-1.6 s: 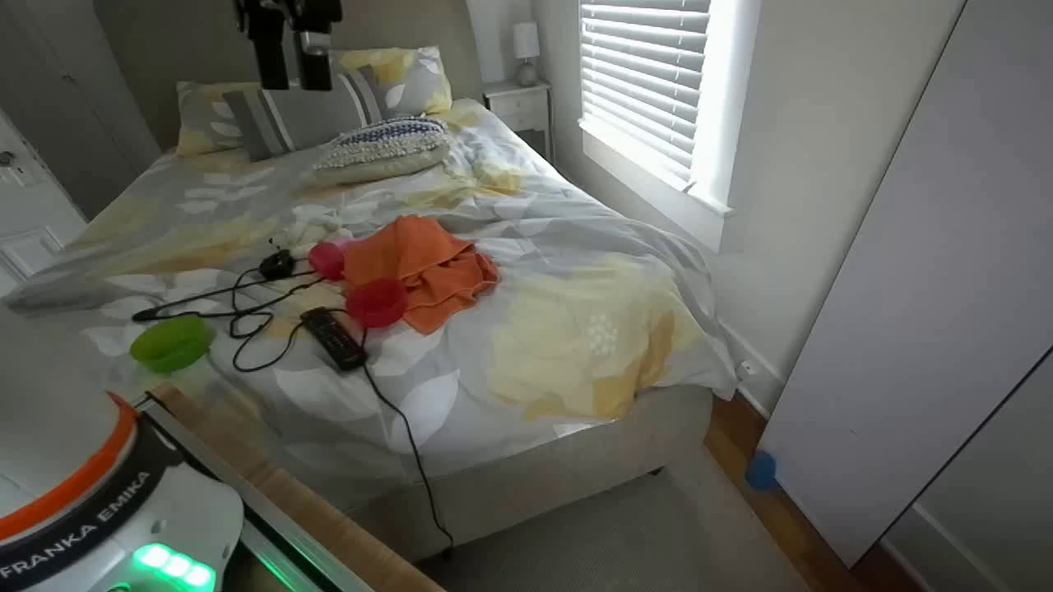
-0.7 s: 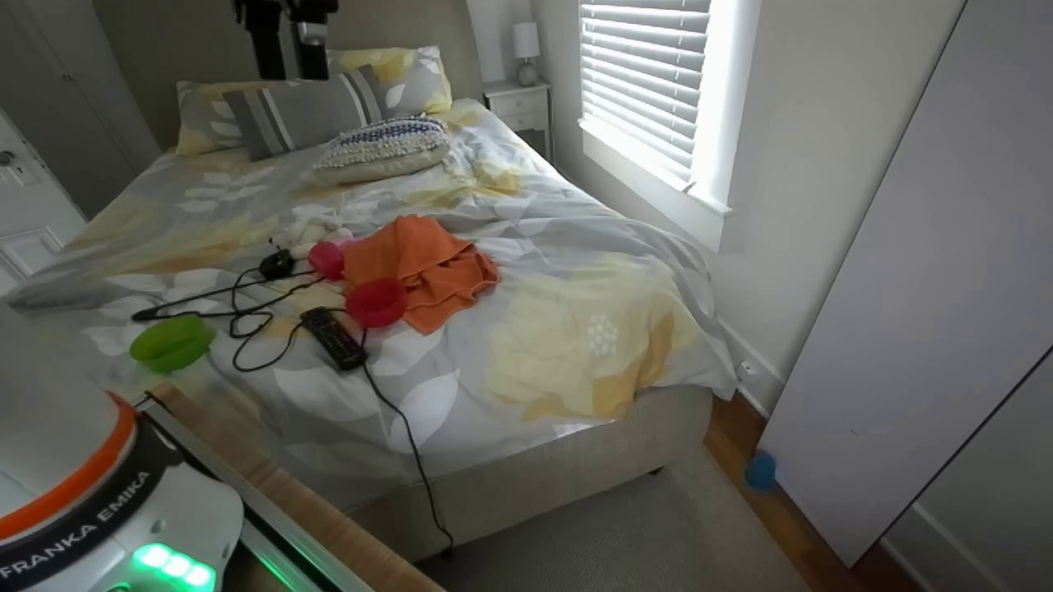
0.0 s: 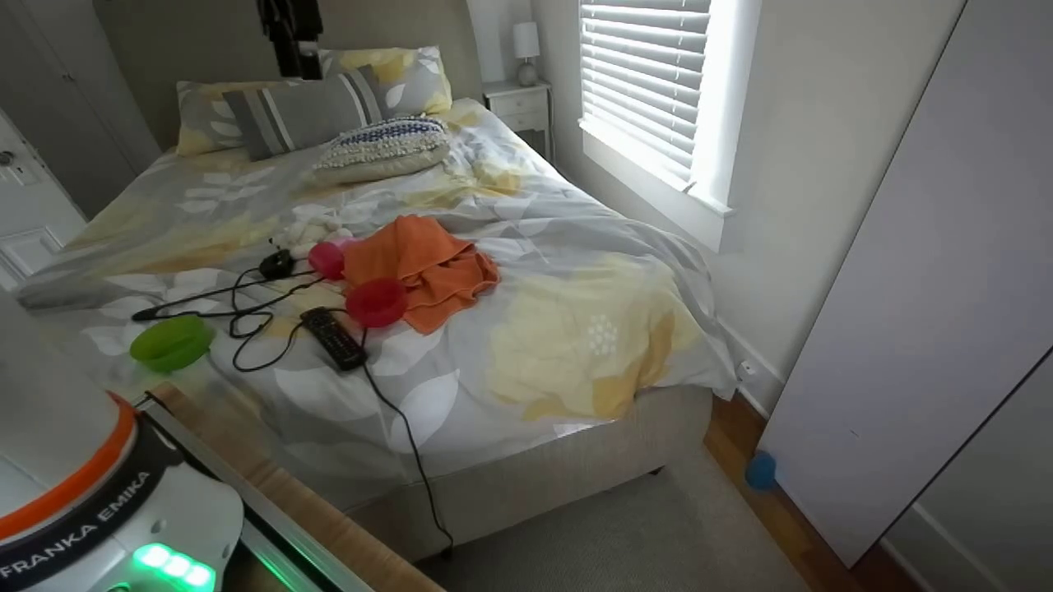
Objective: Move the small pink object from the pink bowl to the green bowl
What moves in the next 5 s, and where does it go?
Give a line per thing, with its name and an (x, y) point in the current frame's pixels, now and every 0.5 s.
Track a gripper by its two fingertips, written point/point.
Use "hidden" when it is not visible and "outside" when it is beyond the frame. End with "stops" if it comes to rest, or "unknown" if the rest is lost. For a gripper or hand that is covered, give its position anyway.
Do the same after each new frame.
gripper: (315, 80)/(293, 79) (358, 158)/(345, 146) (371, 217)/(359, 204) (375, 217)/(362, 205) (381, 242)/(364, 229) (378, 275)/(360, 259) (381, 299)/(371, 289) (384, 312)/(375, 301) (386, 318)/(378, 309) (385, 318)/(375, 308) (379, 319)/(369, 308)

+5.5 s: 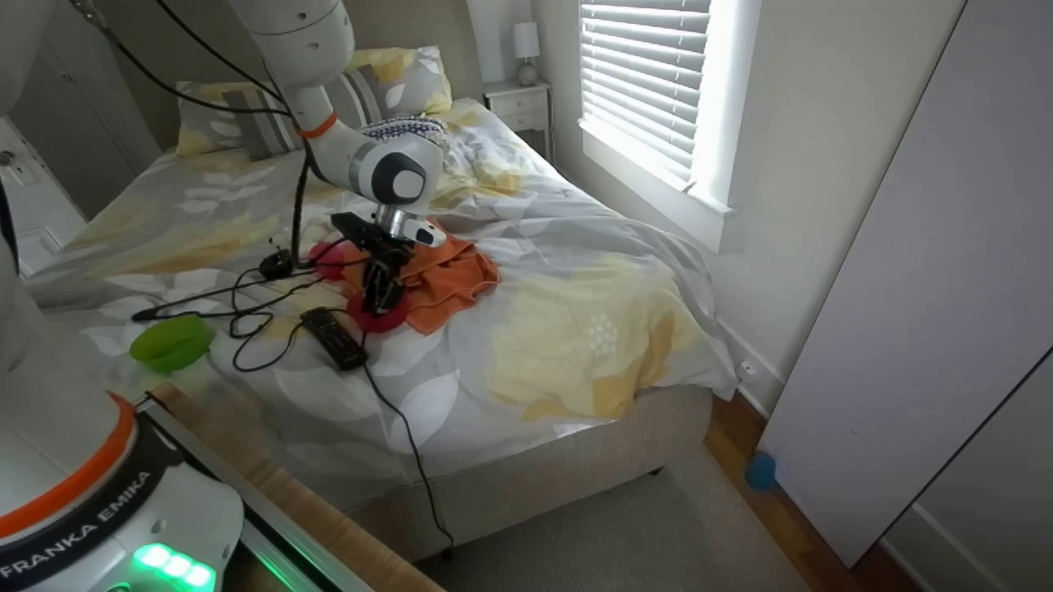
small pink object: (378, 312) (377, 312) (377, 293) (380, 271) (397, 237) (365, 223) (348, 224) (304, 236) (273, 249) (270, 250) (221, 277)
gripper: (378, 323)/(368, 313) (375, 330)/(370, 325) (376, 309)/(372, 305) (381, 279)/(378, 275) (396, 242)/(393, 238) (368, 226)/(363, 222) (357, 228)/(352, 224) (309, 240)/(302, 236) (274, 256)/(266, 255) (283, 252)/(275, 251) (237, 276)/(227, 275)

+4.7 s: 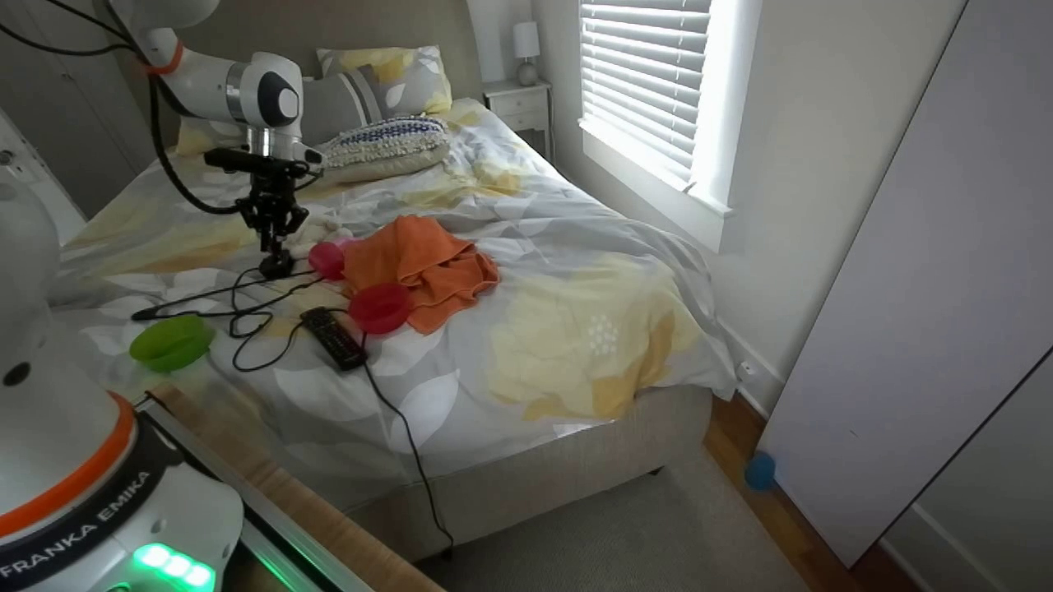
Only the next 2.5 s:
small pink object: (270, 250) (197, 290) (171, 325) hidden hidden hidden
gripper: (278, 254)/(270, 252) (208, 293)/(197, 292) (174, 333)/(163, 331) (182, 334)/(156, 331) (212, 304)/(158, 298) (246, 273)/(201, 266)

